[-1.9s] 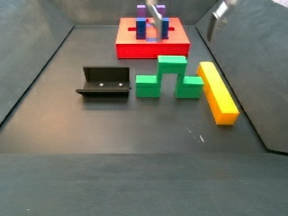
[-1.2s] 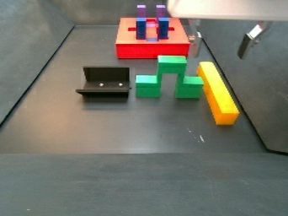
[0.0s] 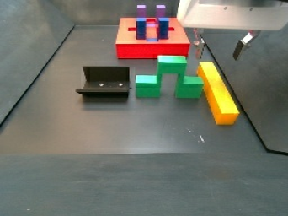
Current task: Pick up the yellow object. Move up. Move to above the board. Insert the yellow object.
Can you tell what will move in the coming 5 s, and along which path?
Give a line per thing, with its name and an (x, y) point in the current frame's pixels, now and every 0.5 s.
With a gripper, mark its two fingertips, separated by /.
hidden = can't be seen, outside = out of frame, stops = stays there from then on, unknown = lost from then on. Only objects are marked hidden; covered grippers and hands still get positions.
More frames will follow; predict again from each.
green arch-shaped block: (170, 79) (170, 79) (170, 79) (170, 79) (170, 79) (170, 79) (170, 79) (169, 79) (163, 79) stops
gripper: (198, 56)/(233, 58) (207, 63)/(241, 65) (205, 64)/(239, 66) (206, 69)/(239, 70) (205, 76)/(238, 77) (208, 79)/(241, 80) (206, 79)/(239, 80) (203, 82)/(236, 82) (197, 83)/(230, 83) (197, 87)/(229, 87) (197, 87)/(229, 88)

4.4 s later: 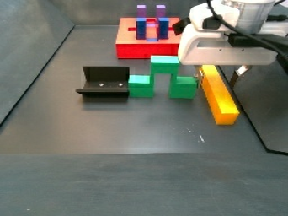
yellow bar: (217, 92) (217, 92) (217, 92) (217, 92) (217, 92) (217, 92) (217, 92) (222, 93) (225, 94) (225, 93) (228, 89)
gripper: (197, 85)/(230, 86) (197, 87)/(229, 88) (199, 85)/(231, 86) (204, 85)/(236, 86) (205, 87)/(237, 87) (201, 87)/(233, 87) (201, 88)/(233, 88) (211, 89)/(225, 89) (213, 90)/(228, 90) (213, 90)/(227, 90) (214, 86)/(229, 86)

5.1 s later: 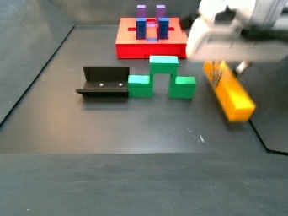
yellow bar: (229, 87) (251, 38) (264, 8) hidden hidden hidden hidden hidden (145, 0) (146, 3) (147, 5)
gripper: (215, 81)/(230, 81) (229, 42)/(247, 42) outside outside outside outside outside outside outside outside (142, 4)/(153, 4)

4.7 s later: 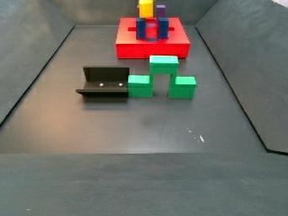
yellow bar: (146, 5) (148, 6) (150, 8) (152, 9) (153, 9) (153, 9) (152, 9) (151, 10) (152, 14) (152, 20) (152, 25)
gripper: (140, 1)/(151, 0) (143, 6)/(154, 5) (143, 4)/(155, 3) (144, 6)/(155, 5) (145, 6)/(156, 5) (146, 6)/(157, 6) (145, 7)/(156, 6) (144, 8)/(155, 7) (145, 13)/(155, 12) (145, 19)/(156, 18) (146, 24)/(156, 23)

